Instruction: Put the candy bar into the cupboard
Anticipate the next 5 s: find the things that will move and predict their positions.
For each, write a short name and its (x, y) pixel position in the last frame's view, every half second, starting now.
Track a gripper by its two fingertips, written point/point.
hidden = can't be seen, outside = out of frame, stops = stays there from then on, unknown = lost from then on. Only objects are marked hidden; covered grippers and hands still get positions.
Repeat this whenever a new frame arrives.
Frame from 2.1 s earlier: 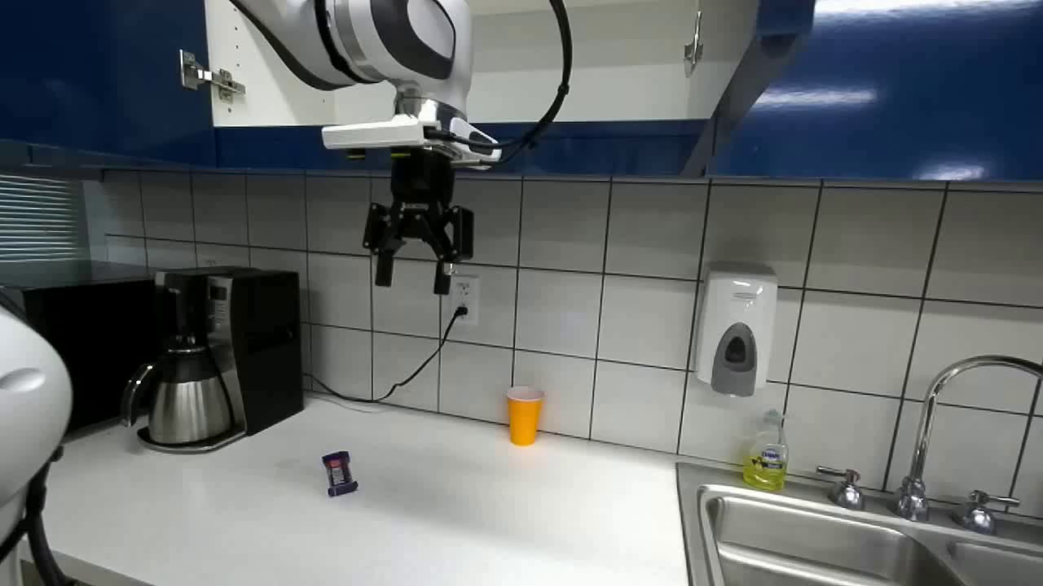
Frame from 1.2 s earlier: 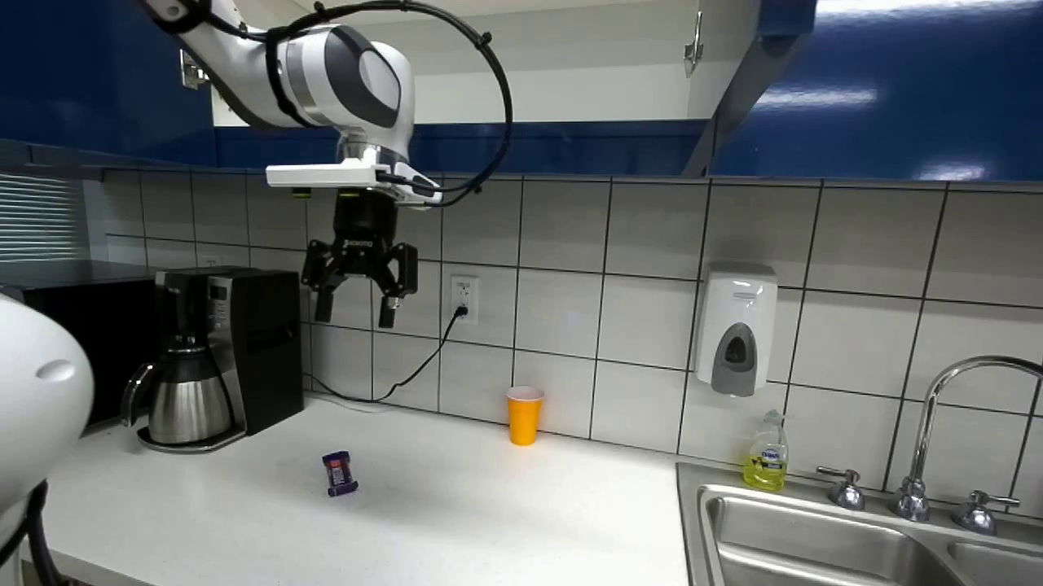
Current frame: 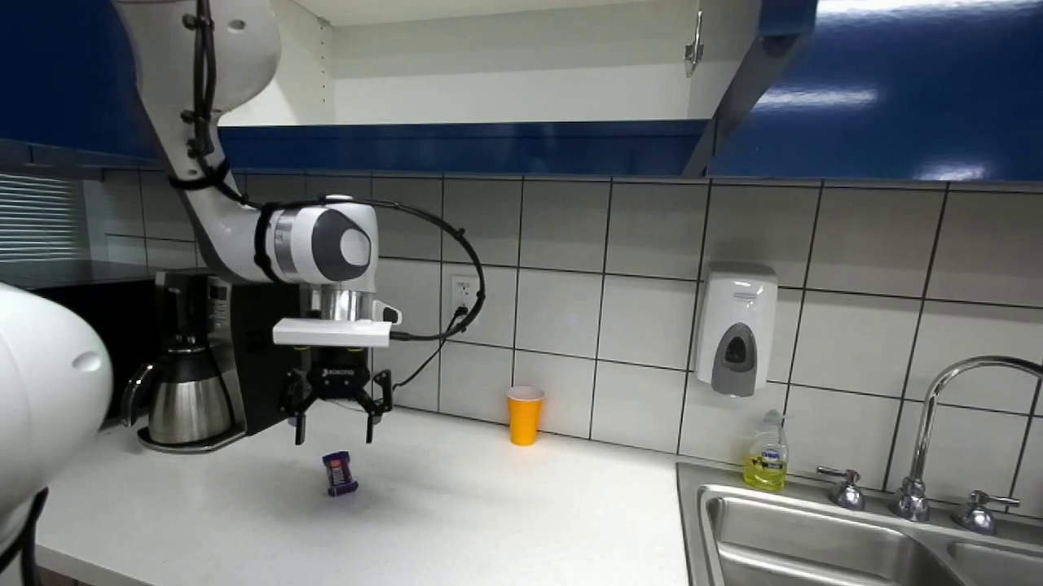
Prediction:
gripper: (368, 438)/(304, 441) (368, 472)/(308, 478) (368, 469)/(311, 477) (367, 467)/(311, 475) (372, 463)/(317, 470) (371, 463)/(318, 471) (368, 465)/(317, 473) stops

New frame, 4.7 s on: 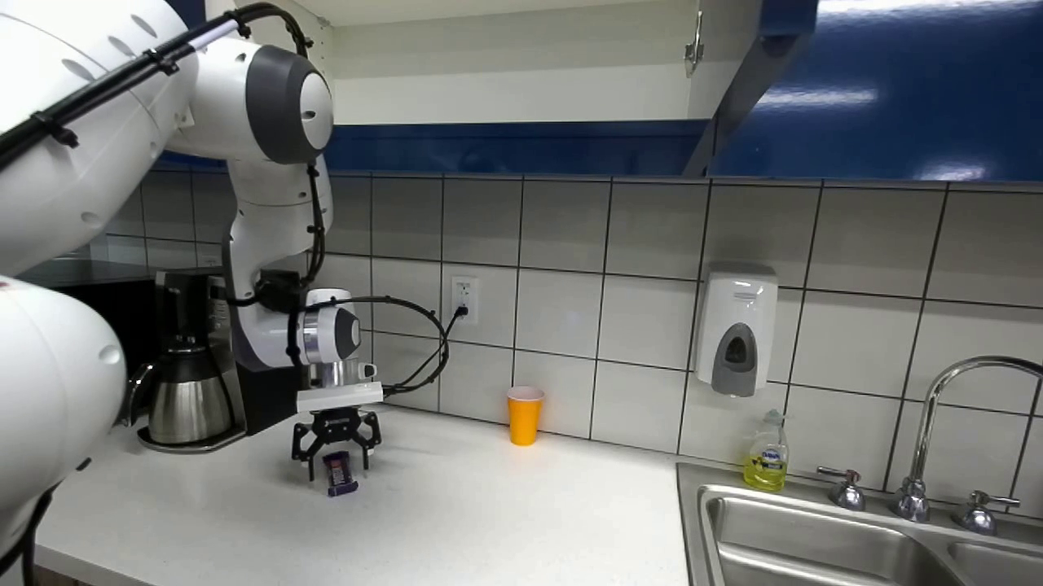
purple candy bar: (339, 474) (339, 474) (339, 474) (339, 474) (338, 471) (332, 460) (327, 449) (321, 432) (313, 410) (305, 387) (310, 327)
gripper: (364, 468)/(315, 479) (365, 468)/(316, 480) (363, 471)/(319, 482) (351, 479)/(330, 484) (351, 479)/(331, 484) (352, 469)/(331, 474) (340, 456)/(318, 459) (333, 450)/(311, 451) (319, 447)/(295, 447) (321, 398)/(297, 398) (322, 336)/(298, 336)

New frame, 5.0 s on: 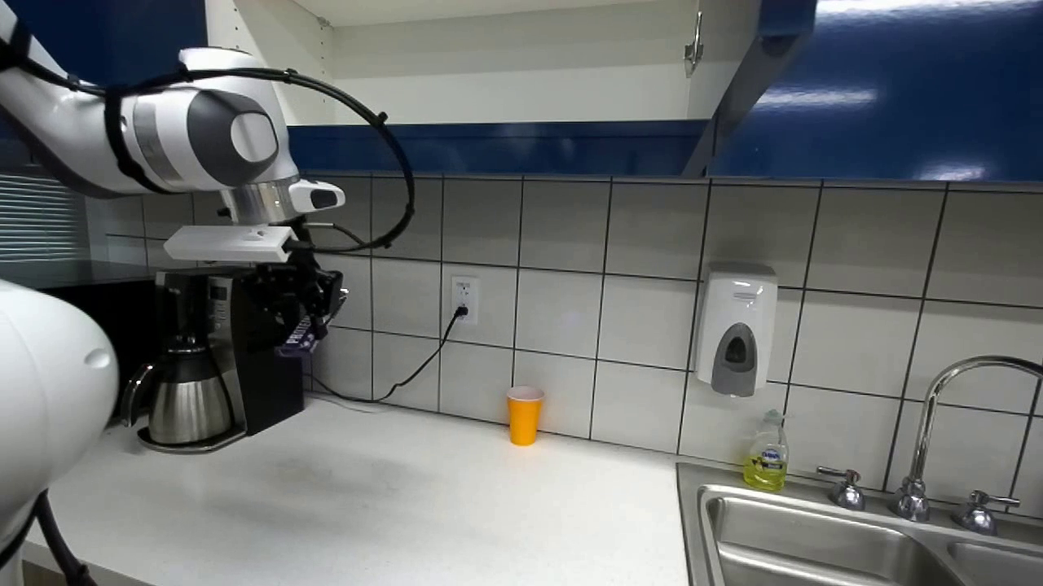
purple candy bar: (310, 327) (297, 275) (301, 219) (306, 162) (311, 109) (323, 88) (340, 80) (364, 88) (388, 103) (399, 114) (399, 120)
gripper: (322, 336)/(298, 336) (309, 288)/(285, 288) (302, 227)/(277, 228) (308, 172)/(284, 173) (321, 121)/(298, 123) (334, 98)/(312, 100) (350, 90)/(329, 91) (372, 96)/(353, 98) (396, 112)/(378, 115) (413, 116)/(396, 119) (436, 114)/(400, 120)

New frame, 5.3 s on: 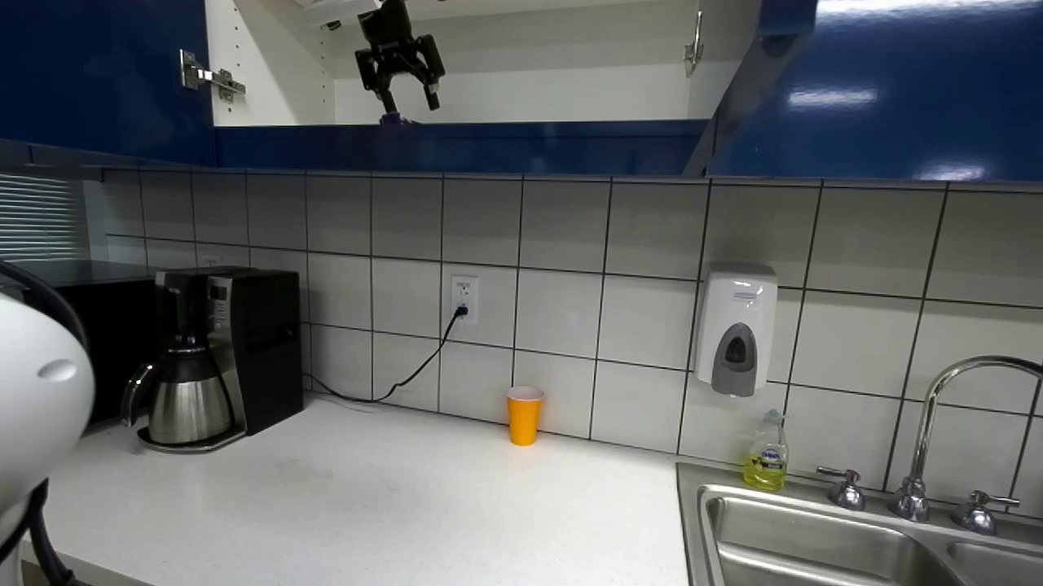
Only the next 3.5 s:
gripper: (436, 109)/(395, 115) (417, 95)/(374, 103) (397, 77)/(351, 86) (372, 98)/(322, 107) (348, 182)/(292, 183) (324, 286)/(266, 280) (314, 346)/(253, 339) (313, 348)/(253, 342)

